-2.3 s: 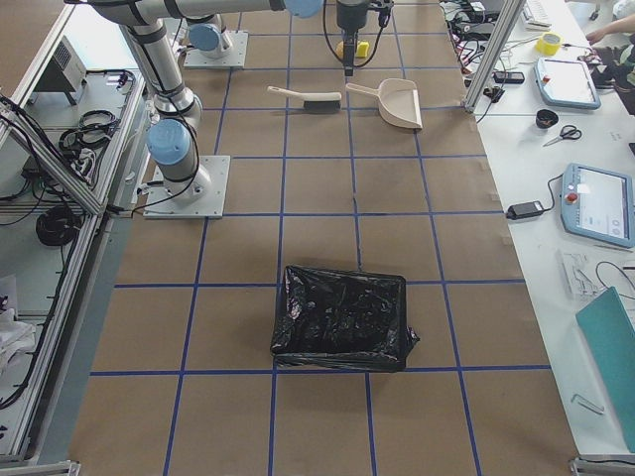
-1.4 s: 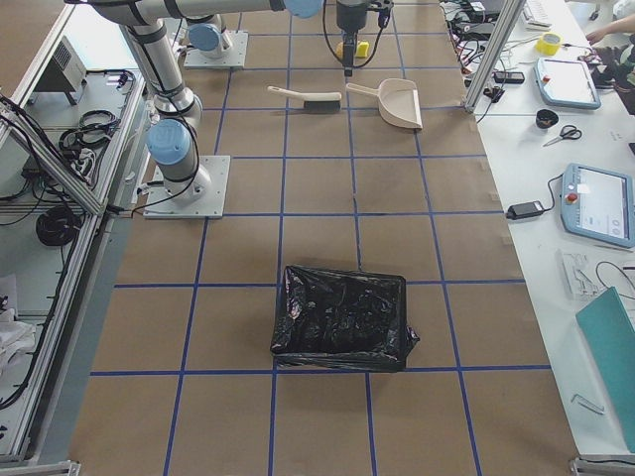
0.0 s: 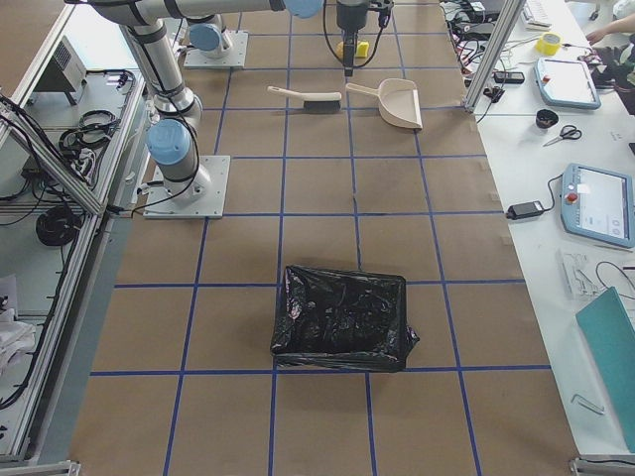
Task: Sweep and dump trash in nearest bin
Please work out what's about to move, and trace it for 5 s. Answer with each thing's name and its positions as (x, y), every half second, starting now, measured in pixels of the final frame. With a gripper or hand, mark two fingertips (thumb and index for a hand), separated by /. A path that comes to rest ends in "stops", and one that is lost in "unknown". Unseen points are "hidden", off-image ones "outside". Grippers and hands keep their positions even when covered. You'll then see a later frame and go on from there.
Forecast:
robot's left gripper: outside outside outside outside outside/(362, 11) (382, 18)/(385, 31) (382, 42)/(385, 56) (373, 64)/(375, 77) (367, 76)/(367, 90) (360, 84)/(359, 97) (359, 91)/(358, 97)
robot's right gripper: (352, 57)/(348, 77) (352, 57)/(349, 77) (351, 57)/(348, 77) (341, 60)/(338, 79) (310, 55)/(311, 72) (287, 62)/(287, 79) (278, 81)/(277, 96) (276, 86)/(274, 100) (277, 90)/(275, 100) (278, 92)/(277, 100) (277, 95)/(277, 100)

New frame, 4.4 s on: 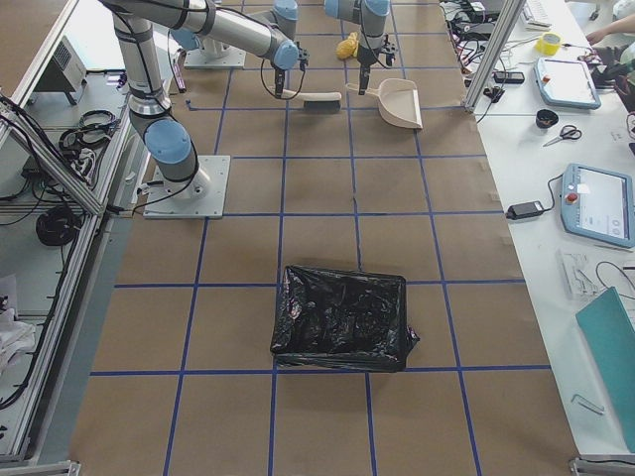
beige hand brush with dark bristles: (312, 99) (312, 98) (312, 97) (311, 98) (306, 104) (313, 97) (325, 82) (328, 74) (329, 65) (330, 59) (331, 54)
beige dustpan: (396, 102) (396, 101) (396, 100) (397, 93) (400, 68) (393, 48) (378, 31) (366, 20) (355, 10) stops
robot's left gripper: (362, 83)/(361, 96) (359, 89)/(358, 98) (359, 91)/(358, 96) (363, 79)/(361, 84) (366, 47)/(364, 52) (363, 19)/(358, 23) (358, 1)/(352, 3) outside outside outside outside
robot's right gripper: (278, 92)/(277, 100) (277, 95)/(277, 99) (277, 93)/(276, 98) (277, 89)/(274, 93) (278, 89)/(273, 92) (286, 82)/(282, 85) (303, 65)/(298, 68) (308, 52)/(303, 55) (310, 49)/(305, 51) (309, 43)/(305, 45) (308, 40)/(304, 42)

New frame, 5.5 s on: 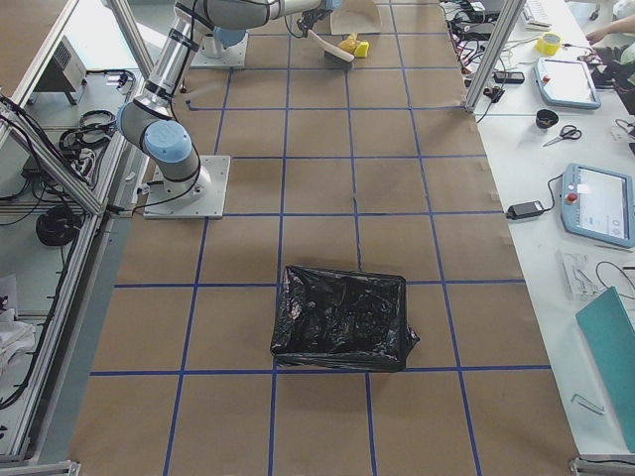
beige hand brush with dark bristles: (332, 52) (335, 48) (338, 44) (341, 41) (342, 33) (341, 23) (341, 18) (349, 25) (357, 32) (346, 51) (331, 73)
yellow sponge: (361, 49) (363, 46) (365, 43) (367, 40) (367, 32) (365, 28) (363, 25) (365, 24) (366, 22) hidden hidden
orange-brown bread roll: (346, 47) (348, 42) (350, 38) (351, 34) (348, 23) (347, 21) (346, 20) (346, 19) (345, 18) hidden hidden
small golden pastry piece: (353, 39) (357, 37) (361, 35) (365, 33) (370, 22) (371, 19) (372, 18) (374, 16) (375, 15) hidden hidden
robot's right gripper: (309, 37)/(305, 40) (310, 38)/(307, 41) (311, 37)/(309, 40) (309, 36)/(308, 40) (311, 33)/(311, 37) (309, 29)/(311, 33) (305, 18)/(307, 23) (310, 18)/(311, 23) (323, 29)/(323, 33) (315, 53)/(315, 58) (287, 79)/(286, 83)

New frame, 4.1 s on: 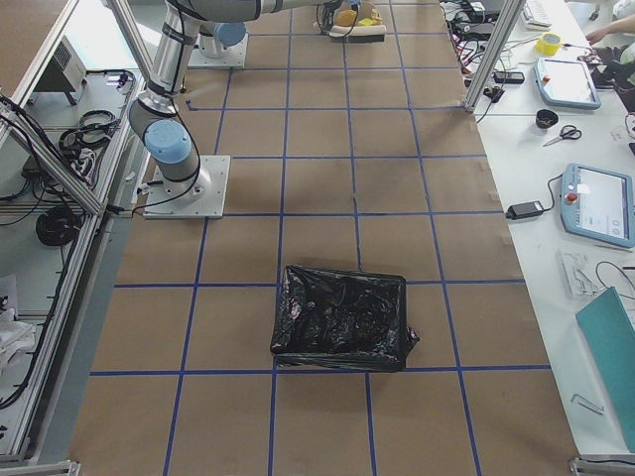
beige hand brush with dark bristles: (358, 34) (343, 55) (328, 77) (313, 99) stops
robot's right gripper: (323, 31)/(323, 36) (310, 58)/(310, 63) (283, 83)/(283, 88) (276, 94)/(275, 98) (274, 93)/(273, 98) (274, 94)/(273, 98) (276, 94)/(275, 99) (278, 94)/(277, 99) (282, 86)/(280, 100) (298, 65)/(296, 82) (316, 25)/(317, 41)

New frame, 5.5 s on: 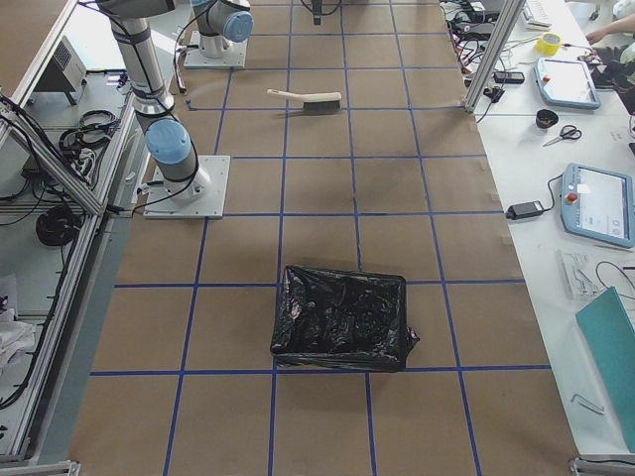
beige dustpan: hidden hidden hidden hidden hidden hidden hidden (398, 25) (409, 43) (408, 61) (404, 78)
human hand: (593, 42)/(586, 39) (598, 47)/(591, 44) (603, 53)/(596, 50) (608, 58)/(601, 56) (602, 53)/(595, 51) stops
robot's left gripper: outside outside outside outside outside outside outside (361, 15)/(361, 20) (372, 32)/(371, 37) (375, 61)/(374, 66) (366, 77)/(364, 81)
robot's right gripper: (316, 11)/(317, 27) (325, 15)/(330, 30) (345, 33)/(345, 50) (345, 38)/(343, 56) (335, 42)/(333, 61) (338, 42)/(335, 61) stops

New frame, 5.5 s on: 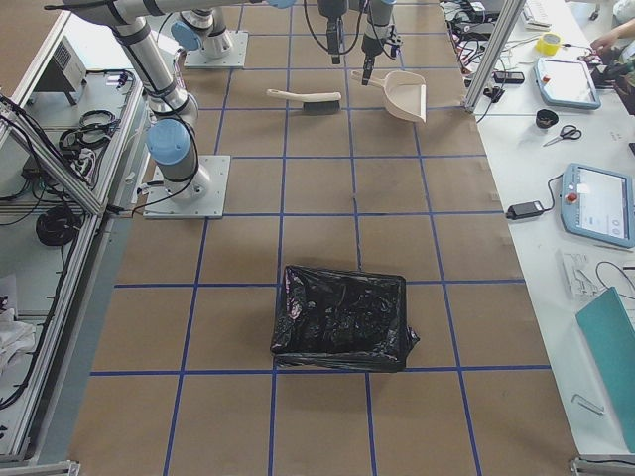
robot's left gripper: (364, 82)/(364, 87) (362, 82)/(362, 88) (360, 83)/(360, 88) (359, 84)/(358, 89) (358, 85)/(358, 91) (357, 87)/(357, 93) (358, 81)/(358, 95) (359, 68)/(360, 83) (357, 48)/(359, 62) (348, 24)/(350, 39) outside/(336, 11)

